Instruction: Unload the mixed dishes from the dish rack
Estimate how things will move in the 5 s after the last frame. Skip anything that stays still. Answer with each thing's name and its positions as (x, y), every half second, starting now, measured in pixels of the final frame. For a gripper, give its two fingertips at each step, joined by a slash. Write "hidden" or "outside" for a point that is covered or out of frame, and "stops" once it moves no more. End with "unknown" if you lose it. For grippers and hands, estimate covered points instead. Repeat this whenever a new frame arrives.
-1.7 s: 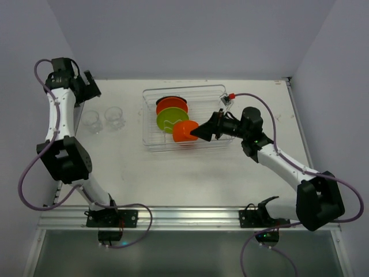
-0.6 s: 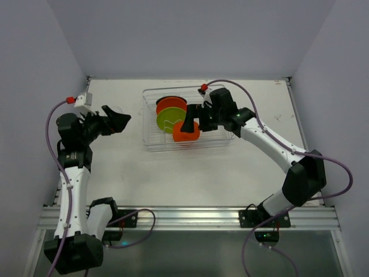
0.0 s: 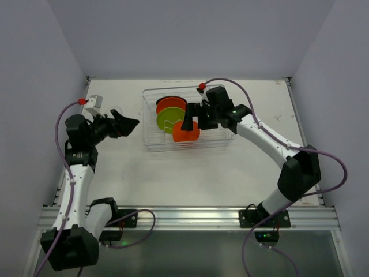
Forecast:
robot's right gripper: (182, 128)/(199, 126) (180, 128)/(197, 127) (178, 129)/(194, 128) (167, 121)/(186, 117) (163, 129)/(181, 125) (161, 130)/(179, 125) (163, 122)/(179, 110) (173, 114)/(182, 103) (173, 112)/(178, 105) (175, 112)/(179, 106) (176, 111)/(178, 106)

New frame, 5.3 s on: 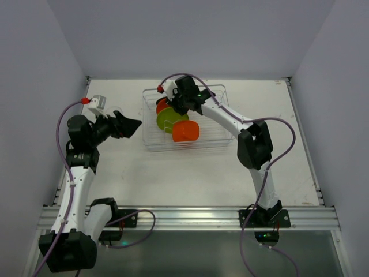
green plate: (172, 120) (169, 118) (169, 113) (170, 102) (175, 97) (188, 92) (210, 95) (235, 94) (247, 97) (249, 99) (250, 100)
robot's right gripper: (176, 110)/(178, 108) (177, 109)/(177, 107) (178, 105)/(179, 104) (181, 94)/(182, 93) (188, 91)/(189, 91) (203, 89)/(204, 89) (226, 96)/(227, 96) (248, 102)/(249, 102) (259, 105)/(260, 105) (255, 111)/(256, 111) (256, 110)/(256, 111)

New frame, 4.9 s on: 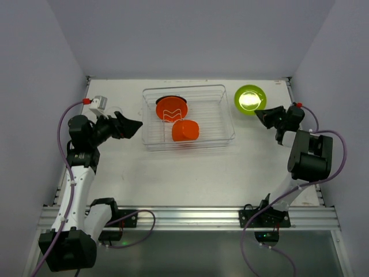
robot's right gripper: (256, 111)/(256, 111) (256, 110)/(256, 111) (255, 112)/(255, 112) (253, 111)/(253, 112) (252, 109)/(254, 114) (250, 110)/(254, 118) (253, 111)/(257, 121) (239, 102)/(250, 114) (211, 89)/(226, 90) (195, 94)/(207, 87) (185, 103)/(196, 95)

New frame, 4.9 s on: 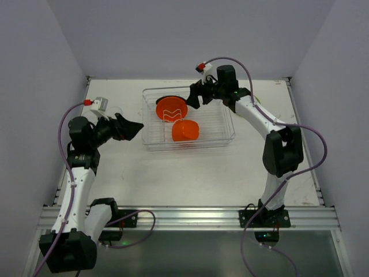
orange plate: (172, 109) (172, 109) (172, 109) (172, 109) (172, 109) (167, 106) (167, 104) (172, 91) (188, 76) (219, 76) (240, 86)
robot's right gripper: (186, 102)/(197, 94) (182, 102)/(192, 93) (179, 104)/(184, 97) (178, 104)/(182, 99) (176, 102)/(179, 98) (178, 100)/(178, 100) (178, 100)/(178, 100) (182, 86)/(182, 86) (201, 73)/(202, 73) (233, 82)/(234, 82) (253, 98)/(254, 99)

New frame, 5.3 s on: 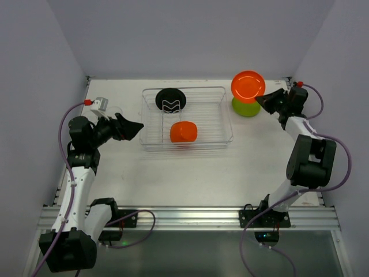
orange plate: (248, 87) (247, 93) (247, 96) (248, 96) (248, 97) (247, 100) (246, 102) stops
robot's right gripper: (256, 98)/(256, 98) (254, 104)/(254, 104) (255, 106)/(255, 107) (255, 106)/(255, 106) (255, 109)/(255, 109) (254, 109)/(254, 110) (253, 109)/(254, 111) (252, 108)/(254, 113) (253, 102)/(257, 110) (251, 100)/(258, 110) (248, 108)/(255, 118)

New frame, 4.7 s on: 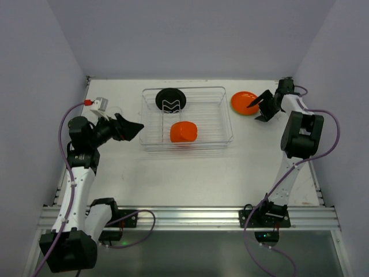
robot's right gripper: (248, 107)/(255, 118) (245, 97)/(256, 108) (208, 88)/(223, 89) (186, 91)/(200, 84) (181, 92)/(192, 83) (177, 92)/(186, 83) (177, 94)/(183, 88) (176, 95)/(182, 89) (177, 93)/(179, 90) (180, 94)/(180, 93) (181, 92)/(182, 92)

